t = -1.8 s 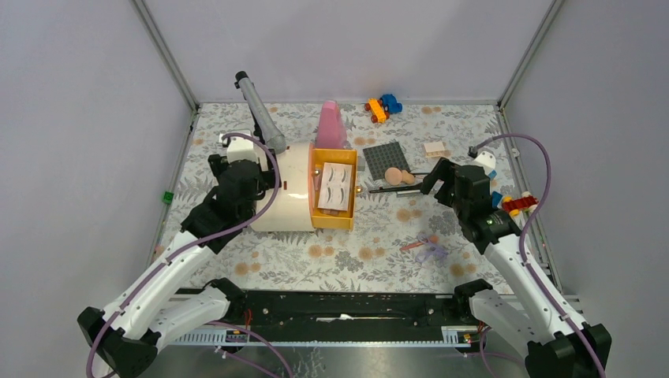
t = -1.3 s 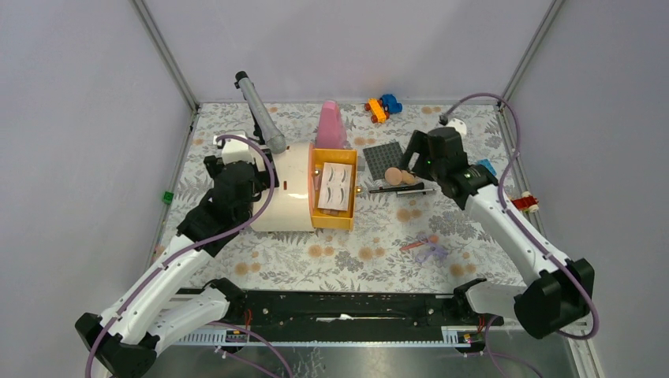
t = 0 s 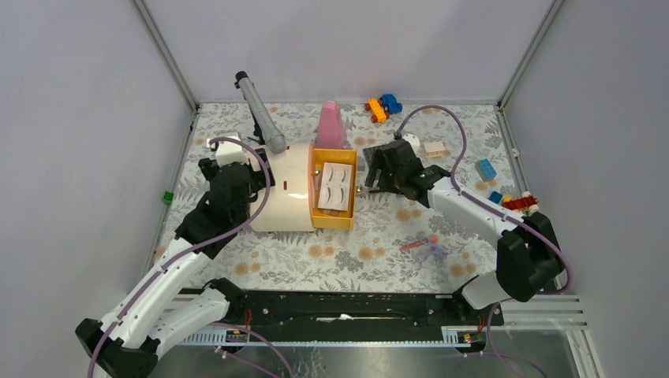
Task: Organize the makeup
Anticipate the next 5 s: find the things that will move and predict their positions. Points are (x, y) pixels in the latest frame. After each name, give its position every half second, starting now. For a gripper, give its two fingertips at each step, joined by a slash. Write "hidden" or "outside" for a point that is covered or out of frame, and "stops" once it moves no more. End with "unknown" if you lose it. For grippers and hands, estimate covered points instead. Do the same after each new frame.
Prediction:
yellow drawer: (334, 189) (334, 189) (334, 189) (330, 189) (320, 188) (309, 187) (300, 187) stops
white false eyelash card: (334, 187) (334, 187) (334, 187) (330, 187) (320, 186) (309, 185) hidden hidden hidden hidden hidden
dark red lip gloss tube: hidden hidden hidden hidden hidden hidden (327, 183) (327, 183) (329, 183) (360, 208) (405, 219)
robot's right gripper: (367, 179)/(391, 185) (363, 181)/(387, 186) (371, 178)/(396, 184) (368, 175)/(389, 182) (353, 174)/(373, 180) (330, 175)/(350, 179) (326, 177)/(346, 179) (322, 178)/(341, 181) (330, 178)/(332, 178) (361, 201)/(361, 201) (407, 210)/(407, 210)

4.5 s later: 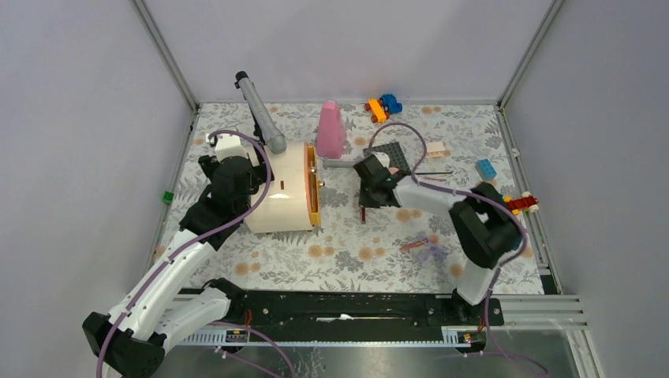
dark red lip gloss tube: (363, 210) (408, 219) (425, 226) stops
robot's right gripper: (364, 203)/(364, 203) (412, 212)/(412, 212) (415, 197)/(431, 205) (354, 176)/(363, 183) (327, 177)/(333, 186) (321, 178)/(323, 185) (327, 180)/(327, 181) (329, 174)/(332, 181) (318, 178)/(321, 186) (316, 182)/(318, 185) (325, 184)/(326, 188)

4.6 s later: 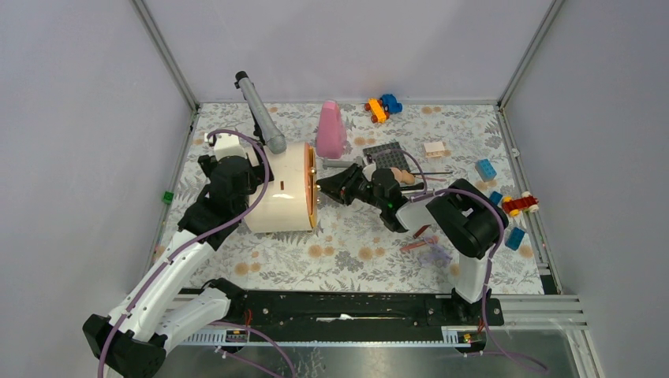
yellow drawer: (297, 188) (306, 188) (316, 188) stops
dark red lip gloss tube: (425, 226) (425, 226) (425, 226) (425, 226) (425, 226) (425, 224) (402, 200) (354, 178) (324, 182) (317, 190) (313, 191)
robot's right gripper: (317, 182)/(318, 186) (333, 183)/(333, 186) (359, 180)/(366, 187) (420, 213)/(435, 221) (429, 216)/(441, 222) (429, 222)/(429, 223) (417, 191)/(417, 191) (340, 158)/(340, 158) (321, 173)/(325, 173) (348, 166)/(360, 168) (407, 205)/(420, 208)

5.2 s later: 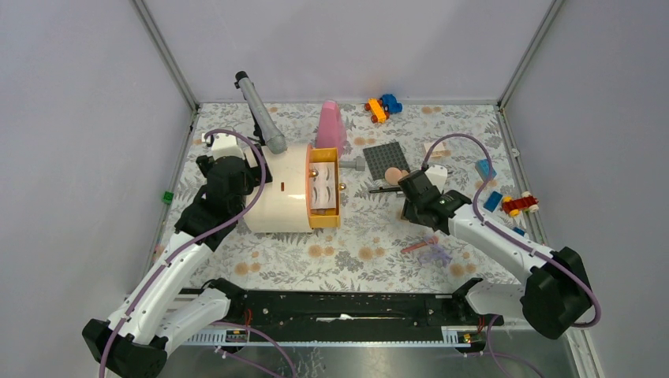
yellow drawer: (320, 188) (320, 188) (310, 188) (295, 189) stops
orange drawer: (290, 175) (290, 175) (290, 175) (289, 176) (289, 176) (289, 176) (289, 176) (297, 176) (309, 175) stops
robot's right gripper: (408, 213)/(422, 216) (377, 203)/(388, 206) (334, 192)/(344, 194) (318, 192)/(328, 195) (327, 179)/(342, 184) (311, 173)/(319, 180) (309, 174)/(312, 178) (319, 174)/(320, 176) (347, 171)/(350, 174) (341, 169)/(357, 174) (322, 167)/(344, 166)

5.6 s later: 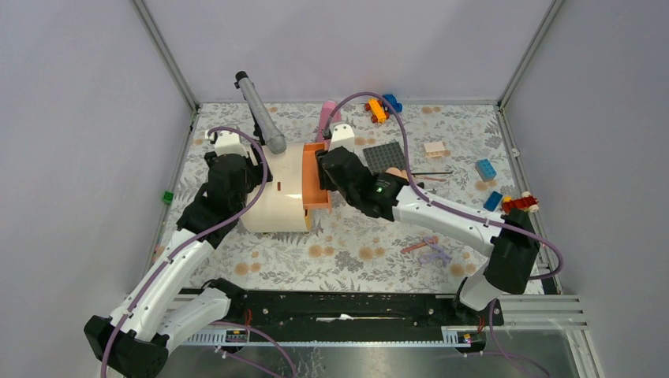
yellow drawer: (294, 189) (297, 193) (298, 194) (298, 194) (298, 194) (298, 194) (294, 197) (292, 202) stops
orange drawer: (310, 175) (320, 176) (322, 176) (323, 177) (324, 178) (326, 179) (327, 184) (325, 194) stops
robot's right gripper: (321, 170)/(334, 166) (338, 165)/(338, 165) (343, 163)/(343, 163) (336, 160)/(351, 156) (332, 159)/(346, 155) (321, 177)/(323, 176) (308, 199)/(308, 198) (307, 194)/(312, 191) (364, 167)/(393, 166) (355, 181)/(385, 181) (333, 179)/(357, 177)

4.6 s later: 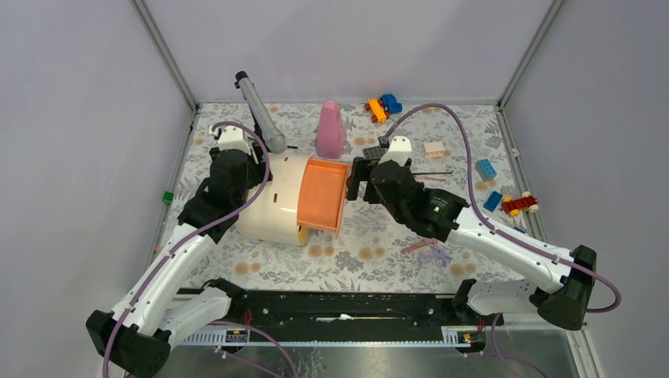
cream cylindrical makeup organizer: (274, 199) (274, 199) (275, 201) (278, 210) (282, 220) (283, 223) (284, 225) (284, 226) (284, 226) (280, 229) (279, 230)
yellow drawer: (292, 203) (292, 203) (292, 204) (296, 209) (299, 215) (301, 218) (302, 219) (302, 219) (302, 219) (298, 223) (297, 224)
robot's left gripper: (241, 163)/(265, 159) (242, 163)/(265, 159) (242, 163)/(265, 159) (242, 164)/(266, 160) (243, 165)/(267, 162) (244, 168)/(268, 165) (238, 171)/(267, 167) (228, 178)/(260, 170) (242, 202)/(266, 195) (255, 192)/(276, 185) (237, 179)/(264, 170)
robot's right gripper: (348, 180)/(379, 179) (332, 178)/(352, 175) (333, 179)/(350, 175) (341, 178)/(348, 176) (344, 174)/(345, 173) (342, 177)/(343, 176) (342, 173)/(343, 173) (340, 166)/(355, 161) (321, 185)/(325, 183) (309, 205)/(312, 203) (308, 199)/(312, 197)

